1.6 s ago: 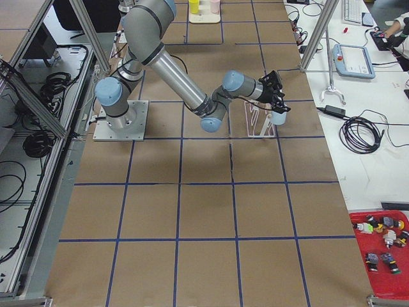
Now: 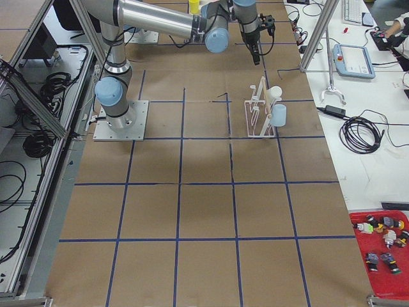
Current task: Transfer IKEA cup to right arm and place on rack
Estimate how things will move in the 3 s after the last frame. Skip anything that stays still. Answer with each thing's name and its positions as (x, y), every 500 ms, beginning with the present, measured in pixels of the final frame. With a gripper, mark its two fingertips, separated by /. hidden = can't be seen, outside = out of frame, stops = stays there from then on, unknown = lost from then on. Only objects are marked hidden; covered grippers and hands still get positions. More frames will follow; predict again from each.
robot's right gripper: (255, 51)/(259, 65) (232, 35)/(235, 48) (220, 31)/(222, 44) (217, 36)/(219, 49) stops

